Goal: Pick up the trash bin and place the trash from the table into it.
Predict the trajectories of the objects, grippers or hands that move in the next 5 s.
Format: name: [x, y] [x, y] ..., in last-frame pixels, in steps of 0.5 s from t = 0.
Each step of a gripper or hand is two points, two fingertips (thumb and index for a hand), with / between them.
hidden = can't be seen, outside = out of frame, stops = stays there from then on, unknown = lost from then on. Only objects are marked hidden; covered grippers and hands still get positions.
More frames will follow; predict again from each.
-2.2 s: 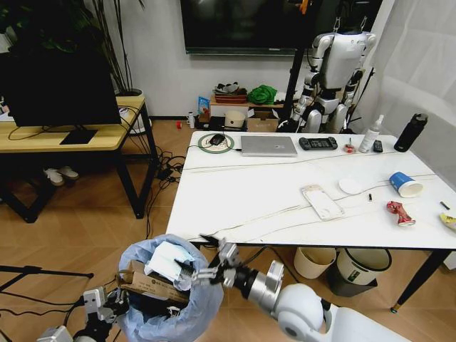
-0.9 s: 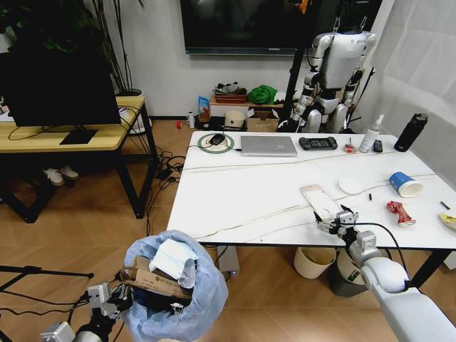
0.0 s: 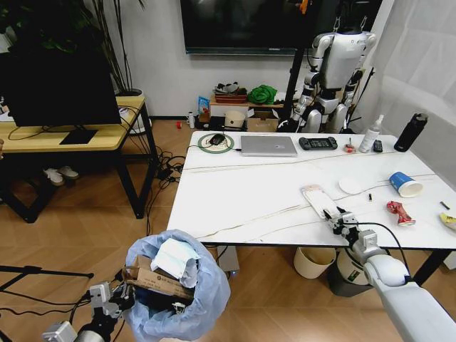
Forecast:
trash bin with blue liner: [177, 286] [177, 286] [177, 286] [174, 290] [171, 291] [169, 286] [167, 284] [166, 284] [170, 286] [172, 294] [177, 301]
flat clear plastic package: [322, 202] [314, 200] [292, 182] [214, 191] [154, 233] [152, 252] [151, 263] [149, 270] [152, 279] [156, 286] [163, 294]
robot's left gripper: [138, 271]/[138, 271] [137, 271]/[137, 271] [138, 270]/[138, 270] [135, 275]/[135, 275] [133, 275]/[133, 275] [133, 271]/[133, 271] [133, 270]/[133, 270] [131, 270]/[132, 270] [130, 274]/[130, 274] [133, 279]/[134, 279] [141, 287]/[141, 287]
robot's right gripper: [337, 209]/[326, 213] [325, 210]/[325, 210] [313, 194]/[313, 194] [234, 198]/[234, 199] [178, 250]/[178, 251] [177, 265]/[177, 265] [179, 273]/[179, 274] [181, 272]/[178, 277] [197, 240]/[183, 264] [296, 208]/[274, 220] [346, 242]/[320, 245]

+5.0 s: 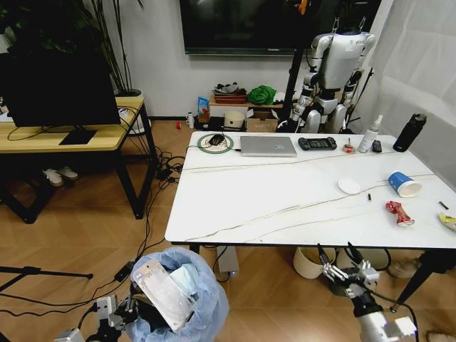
trash bin with blue liner: [177, 301] [182, 305] [186, 306] [187, 306] [189, 306] [191, 306] [192, 307] [193, 307] [195, 307] [193, 307] [187, 305]
flat clear plastic package: [163, 294] [169, 301] [171, 301] [173, 302] [174, 302] [176, 303] [177, 303] [179, 304] [181, 304] [178, 303] [172, 302]
crushed red can: [400, 213] [398, 213] [387, 214] [379, 214] [369, 214] [359, 214] [349, 214] [340, 214] [330, 214] [324, 214] [326, 214]
small black battery: [370, 197] [368, 198] [358, 198] [350, 197] [342, 198] [332, 198] [324, 198] [316, 198] [307, 197] [302, 197] [303, 197]
white cup lid: [350, 186] [348, 186] [338, 187] [331, 187] [322, 187] [314, 187] [306, 187] [298, 187] [289, 187] [284, 187] [285, 187]
crumpled yellow wrapper: [451, 222] [449, 223] [440, 224] [431, 224] [421, 224] [411, 224] [401, 225] [391, 225] [382, 224] [376, 224] [377, 224]
human hand: outside [435, 171]/[419, 164] [427, 174]/[407, 165] [420, 175]/[400, 165] [412, 176]/[393, 166] [404, 175]/[386, 165] [397, 176]/[379, 166] [390, 176]/[372, 166] [382, 175]/[364, 165] [376, 175]/[359, 165] [378, 175]/[361, 165]
robot's left gripper: [141, 287]/[141, 287] [145, 293]/[146, 293] [148, 294]/[148, 294] [151, 295]/[151, 295] [150, 294]/[150, 294] [152, 295]/[152, 295] [154, 295]/[154, 295] [155, 296]/[155, 296] [158, 297]/[158, 297] [153, 297]/[154, 297] [147, 296]/[147, 296]
robot's right gripper: [346, 242]/[320, 245] [348, 262]/[322, 263] [348, 263]/[323, 264] [350, 261]/[325, 262] [351, 259]/[326, 260] [354, 259]/[328, 259] [357, 258]/[331, 258] [359, 258]/[333, 258] [360, 257]/[335, 257] [355, 245]/[332, 248] [346, 224]/[325, 228]

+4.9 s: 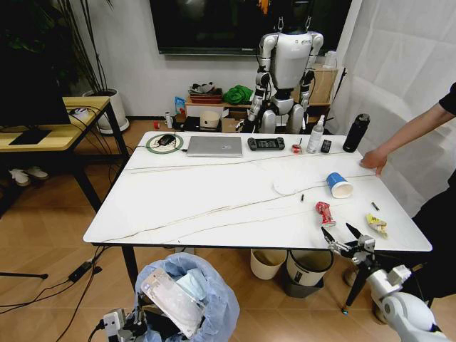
trash bin with blue liner: [187, 305] [186, 303] [187, 302] [190, 301] [192, 299] [194, 294] stops
flat clear plastic package: [172, 302] [172, 301] [173, 299] [177, 297] [181, 294] [183, 285] [185, 280] [187, 284] [188, 287] [186, 286] [186, 284]
crushed red can: [326, 214] [326, 213] [319, 212] [284, 210] [250, 207] [218, 232] [198, 255] [198, 265] [202, 270] [200, 268] [200, 267]
robot's left gripper: [147, 297]/[147, 297] [147, 297]/[147, 297] [146, 295]/[147, 295] [151, 293]/[151, 293] [155, 286]/[155, 286] [163, 273]/[163, 273] [163, 270]/[163, 270] [166, 272]/[166, 272] [163, 279]/[163, 279] [161, 278]/[161, 278] [160, 276]/[160, 276]
robot's right gripper: [346, 225]/[325, 229] [345, 222]/[325, 225] [333, 219]/[322, 221] [330, 213]/[321, 215] [267, 207]/[260, 214] [222, 246]/[215, 258] [203, 256]/[196, 271] [210, 248]/[197, 271] [258, 197]/[238, 207] [307, 198]/[286, 199] [310, 199]/[295, 200]

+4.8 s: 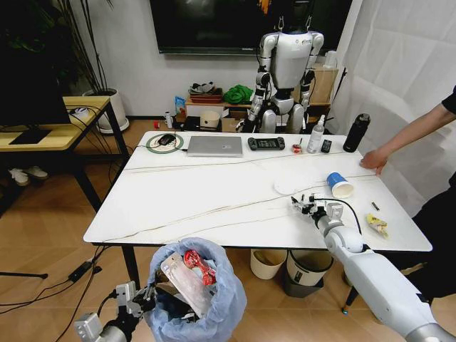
small black battery: [303, 197] [303, 197] [300, 198] [261, 219] [223, 239] [199, 252] hidden hidden hidden hidden hidden
white cup lid: [285, 187] [285, 187] [285, 187] [285, 187] [285, 187] [285, 187] [285, 187] [285, 187] [286, 187] [285, 186] [248, 202]
robot's right gripper: [312, 197]/[293, 198] [308, 200]/[300, 200] [303, 202]/[303, 202] [237, 205]/[237, 205] [199, 257]/[198, 257] [215, 219]/[207, 229] [272, 181]/[254, 189] [289, 188]/[274, 195] [284, 191]/[278, 194] [284, 194]/[284, 195] [259, 181]/[259, 181]

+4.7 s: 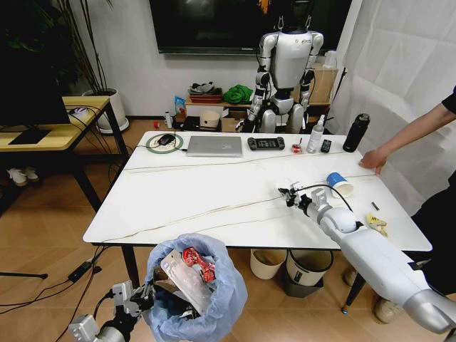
trash bin with blue liner: [196, 288] [195, 287] [194, 286] [193, 286] [194, 291] [200, 298] [203, 300] stops
flat clear plastic package: [186, 281] [186, 281] [185, 280] [185, 281] [185, 285] [191, 294] [194, 296] [194, 296] stops
crushed red can: [199, 264] [198, 263] [197, 262] [197, 261] [198, 265] [204, 274] [206, 278] stops
white cup lid: [284, 185] [225, 213] [181, 242] [197, 274] [202, 288] [209, 301] [212, 304] [213, 304] stops
crumpled yellow wrapper: [377, 224] [377, 224] [377, 224] [377, 224] [377, 224] [377, 224] [377, 224] [377, 224] [375, 225] [367, 225] [357, 225]
human hand: [378, 175]/[360, 165] [378, 175]/[360, 165] [378, 175]/[360, 165] [378, 175]/[360, 165] [379, 176]/[361, 165] [378, 176]/[360, 165] [378, 176]/[360, 165] [378, 176]/[360, 165] [376, 176]/[358, 165] [370, 176]/[352, 165] [362, 176]/[345, 165]
robot's left gripper: [158, 274]/[158, 274] [158, 274]/[158, 274] [157, 272]/[157, 272] [157, 272]/[157, 272] [157, 276]/[157, 276] [163, 281]/[164, 281] [165, 287]/[165, 287] [167, 288]/[167, 288] stops
robot's right gripper: [281, 191]/[281, 191] [225, 184]/[225, 184] [177, 256]/[177, 256] [189, 258]/[186, 265] [254, 191]/[242, 202] [343, 225]/[322, 231] [352, 244]/[331, 246] [349, 249]/[330, 250] [352, 247]/[332, 247] [354, 247]/[335, 247] [356, 247]/[338, 247]

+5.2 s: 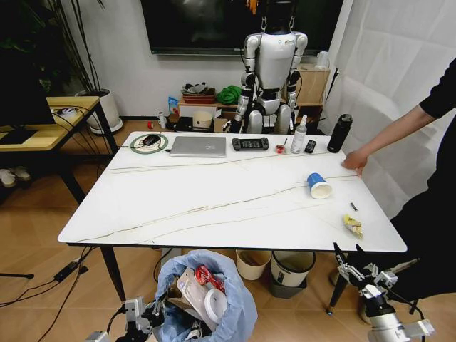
crumpled yellow wrapper: [353, 225] [341, 225] [329, 225] [315, 224] [314, 224] [315, 223] [314, 218] [293, 212] [239, 232] [182, 260] [194, 273]
human hand: [359, 176]/[342, 165] [350, 176]/[333, 165] [340, 175]/[324, 165] [330, 175]/[314, 165] stops
robot's right gripper: [356, 247]/[338, 247] [355, 246]/[337, 246] [356, 245]/[338, 245] [353, 246]/[335, 246] [337, 236]/[316, 240] [334, 224]/[315, 227] [323, 222]/[316, 223] [315, 220]/[315, 220] [238, 242]/[238, 242] [196, 268]/[196, 268] [197, 274]/[196, 280]

